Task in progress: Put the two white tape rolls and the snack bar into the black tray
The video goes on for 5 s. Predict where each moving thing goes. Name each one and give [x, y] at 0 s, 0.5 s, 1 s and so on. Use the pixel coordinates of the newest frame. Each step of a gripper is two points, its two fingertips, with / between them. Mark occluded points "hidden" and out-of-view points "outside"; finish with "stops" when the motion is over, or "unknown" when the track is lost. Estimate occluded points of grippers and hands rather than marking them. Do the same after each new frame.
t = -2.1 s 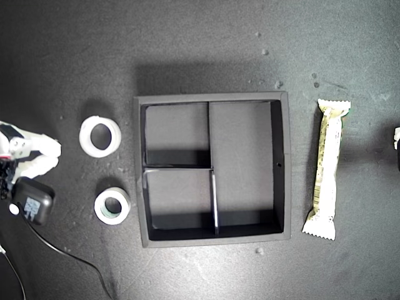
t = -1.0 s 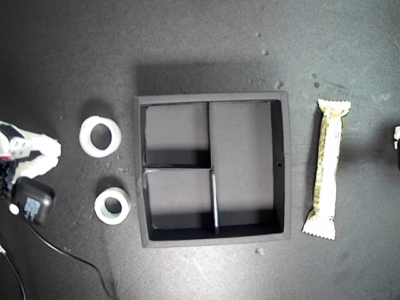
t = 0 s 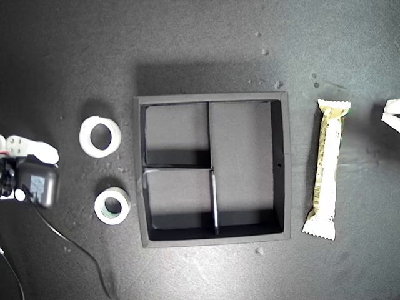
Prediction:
thin white tape roll: [100, 136] [100, 136] [100, 136] [100, 136] [100, 135] [98, 138] [95, 145] [93, 152] [126, 146] [160, 141] [181, 137]
gold-wrapped snack bar: [327, 169] [327, 169] [327, 169] [327, 169] [327, 169] [328, 176] [329, 187] [331, 199] [299, 197] [268, 196] [246, 191]
robot's left gripper: [53, 163]/[53, 163] [98, 188]/[100, 182] [96, 184]/[101, 172] [94, 164]/[100, 150] [92, 156]/[99, 141] [91, 147]/[96, 133] [95, 145]/[96, 144] [98, 168]/[99, 166] [155, 161]/[156, 159] [163, 142]/[164, 141] [155, 164]/[168, 145]
robot's right gripper: [387, 118]/[387, 118] [375, 87]/[375, 86] [387, 148]/[393, 117] [353, 206]/[337, 197] [348, 210]/[324, 203] [350, 188]/[325, 177] [334, 170]/[326, 164] [326, 202]/[321, 200] [255, 211]/[250, 210] [255, 214]/[248, 214] [298, 207]/[266, 203]

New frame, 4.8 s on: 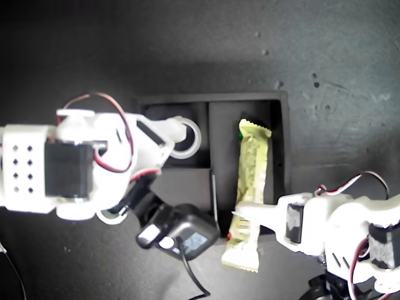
wide white tape roll: [112, 206] [112, 206] [111, 205] [107, 205] [103, 205] [104, 207] [119, 222] [174, 215] [173, 197] [169, 194] [169, 194]
gold-wrapped snack bar: [249, 195] [241, 184] [236, 178] stops
robot's left gripper: [160, 159]/[172, 142] [116, 199]/[128, 180] [86, 239]/[95, 224] [104, 230]/[111, 216] [105, 226]/[112, 213] [100, 214]/[101, 211] [107, 229]/[109, 227] [175, 233]/[176, 231] [160, 220]/[170, 204] [122, 238]/[135, 218] [35, 172]/[35, 172]
robot's right gripper: [277, 209]/[249, 206] [338, 202]/[319, 196] outside outside outside outside [381, 147]/[381, 146] [376, 146]/[376, 146] [376, 148]/[376, 147] [379, 146]/[379, 146] [392, 146]/[392, 145]

